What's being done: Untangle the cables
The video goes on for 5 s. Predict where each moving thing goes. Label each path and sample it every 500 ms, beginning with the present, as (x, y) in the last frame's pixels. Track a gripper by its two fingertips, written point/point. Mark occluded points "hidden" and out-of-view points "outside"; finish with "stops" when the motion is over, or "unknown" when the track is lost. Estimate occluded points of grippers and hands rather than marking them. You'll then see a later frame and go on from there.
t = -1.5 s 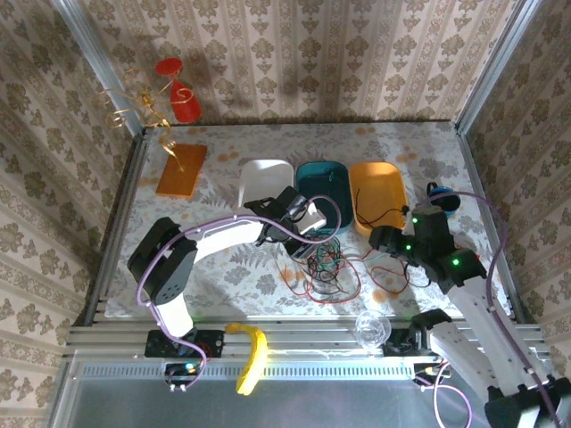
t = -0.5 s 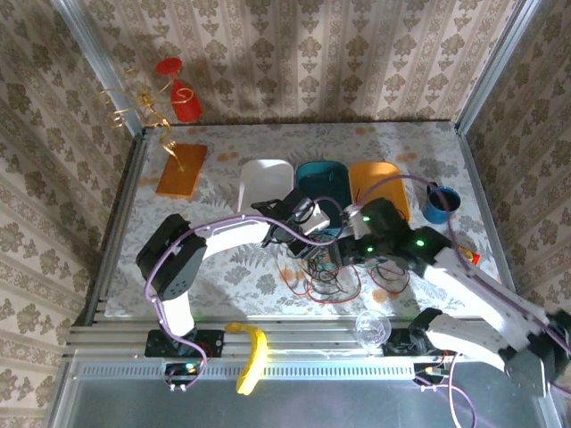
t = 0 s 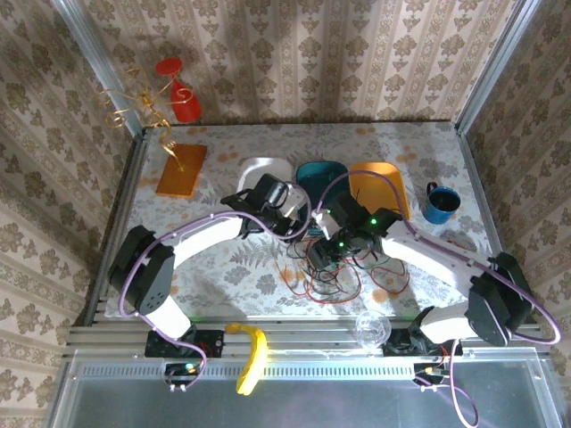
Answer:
green cable: (328, 259) (328, 259) (327, 259) (330, 258) (338, 257) (347, 251) (355, 245) (352, 249) (351, 250) (348, 250) (352, 238)
red cable: (321, 280) (322, 281) (323, 281) (323, 281) (321, 280) (315, 278) (308, 276) stops
robot's left gripper: (286, 219)/(302, 232) (284, 220)/(301, 233) (295, 225)/(310, 239) (303, 229)/(317, 244) (310, 241)/(310, 241) (303, 246)/(304, 247) (294, 252)/(294, 253) stops
robot's right gripper: (312, 260)/(325, 252) (321, 270)/(331, 263) (330, 263)/(331, 262) (328, 244)/(329, 244) (339, 223)/(340, 223) (363, 215)/(364, 215) (387, 206)/(387, 207) (385, 200)/(385, 200) (355, 216)/(356, 216) (365, 214)/(366, 214) (372, 203)/(373, 203)

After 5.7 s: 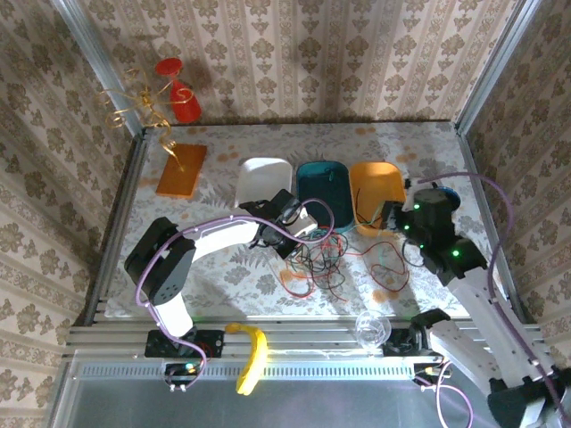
green cable: (360, 243) (354, 249) (347, 256) (340, 253) (338, 249) (355, 257) (359, 266) (359, 266) (367, 266) (374, 265) (377, 261)
red cable: (370, 262) (367, 265) (363, 267) (357, 272) (356, 277) (357, 280) stops
robot's left gripper: (296, 251)/(297, 251) (298, 251)/(298, 251) (301, 250)/(301, 251) (310, 241)/(310, 242) (310, 247)/(311, 248) (300, 252)/(301, 253) (298, 251)/(299, 251) stops
robot's right gripper: (387, 204)/(388, 204) (369, 210)/(369, 210) (343, 229)/(344, 229) (354, 233)/(355, 232) (332, 220)/(333, 220) (380, 223)/(381, 223) (372, 242)/(396, 245) (361, 249)/(376, 250) (361, 248)/(374, 252) (368, 247)/(369, 247) (403, 244)/(404, 245)

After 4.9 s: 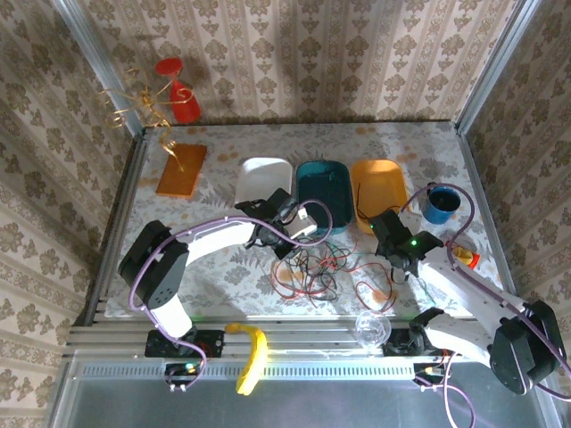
green cable: (380, 264) (364, 250) (343, 243) (336, 242) (330, 241) (329, 240) (348, 239) (367, 237) (374, 237) stops
black cable: (319, 279) (320, 276) (322, 278) (322, 276) (323, 274) (323, 273) (326, 274) (328, 274) (327, 275) (329, 273) (332, 273)
black cable: (305, 266) (303, 263) (310, 261) (309, 260) (308, 259) (307, 259) (307, 259) (307, 259) (307, 259) (308, 257) (311, 255)
robot's left gripper: (296, 251)/(296, 252) (293, 251)/(294, 252) (305, 249)/(305, 250) (301, 251)/(302, 252) (307, 244)/(308, 245) (305, 246)/(305, 247) (302, 234)/(313, 254) (326, 236)/(330, 244) (332, 243)/(332, 243) (332, 238)/(332, 239) (333, 237)/(333, 237)
robot's right gripper: (397, 246)/(398, 247) (393, 230)/(394, 230) (364, 215)/(365, 215) (370, 213)/(371, 213) (357, 205)/(357, 204) (364, 199)/(364, 199) (372, 211)/(372, 211) (376, 214)/(376, 214) (377, 216)/(378, 216) (375, 220)/(376, 220) (382, 224)/(383, 224)

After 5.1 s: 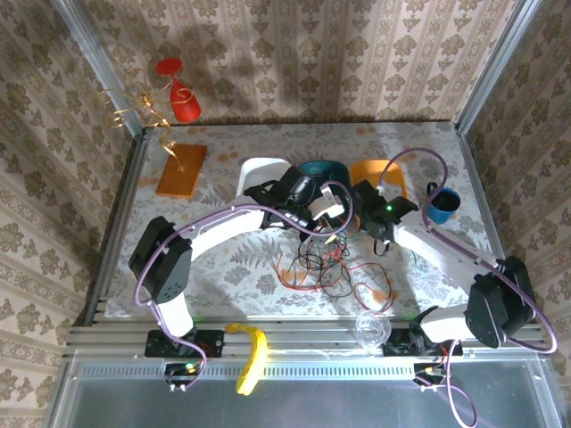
green cable: (375, 241) (359, 232) (373, 216) (355, 199) (337, 181) (323, 167) (320, 172) (321, 187) (325, 197) (321, 192) (319, 189)
black cable: (311, 255) (312, 254) (309, 259) (308, 262) (307, 265) stops
robot's left gripper: (333, 237)/(333, 237) (335, 235)/(335, 235) (317, 241)/(317, 241) (293, 258)/(294, 258) (291, 257)/(291, 257) (290, 257)/(290, 257) (290, 256)/(290, 256) stops
robot's right gripper: (383, 222)/(384, 222) (363, 212)/(364, 212) (400, 214)/(400, 215) (358, 171)/(359, 171) (320, 149)/(320, 150) (320, 143)/(320, 143) (327, 147)/(327, 147) (322, 173)/(323, 173) (330, 189)/(330, 189) (319, 179)/(325, 181) (319, 167)/(339, 171)

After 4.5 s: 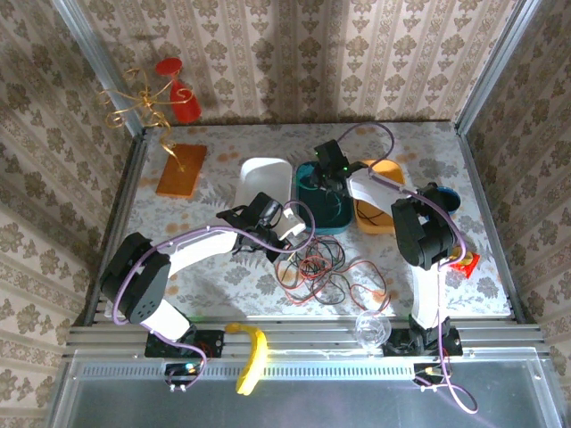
black cable: (323, 254) (323, 254) (323, 254) (324, 255) (337, 227) (381, 164) (410, 142) (388, 179) (378, 190) stops
red cable: (303, 278) (303, 278) (303, 278) (304, 277) (306, 272) (307, 267) stops
robot's right gripper: (318, 178)/(325, 181) (319, 167)/(339, 171) (330, 215)/(350, 216) (340, 253)/(341, 253) (338, 203)/(339, 203) (397, 144)/(398, 144) (449, 97)/(450, 97) (410, 144)/(411, 145) (385, 188)/(395, 191) (387, 180)/(403, 184) (327, 274)/(340, 270)

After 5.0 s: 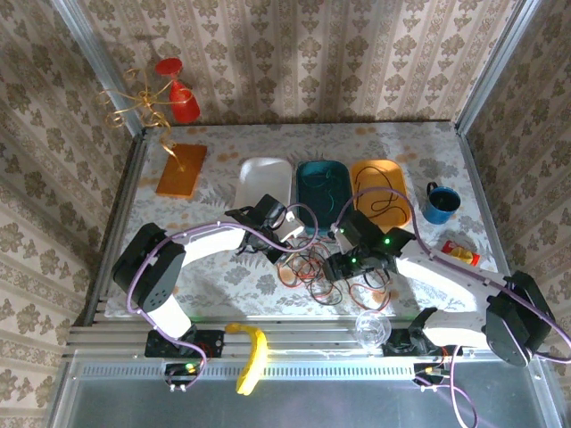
black cable: (325, 283) (333, 262) (342, 241) (372, 193) (405, 140) (419, 115) (388, 177) (385, 188) (381, 200) stops
robot's right gripper: (327, 273)/(340, 269) (340, 290)/(340, 290) (355, 211)/(356, 211) (414, 141)/(415, 140) (471, 88)/(472, 88) (450, 69)/(451, 69) (414, 135)/(415, 135) (425, 159)/(425, 160) (378, 193)/(380, 193) (372, 172)/(390, 176) (386, 181)/(403, 188)

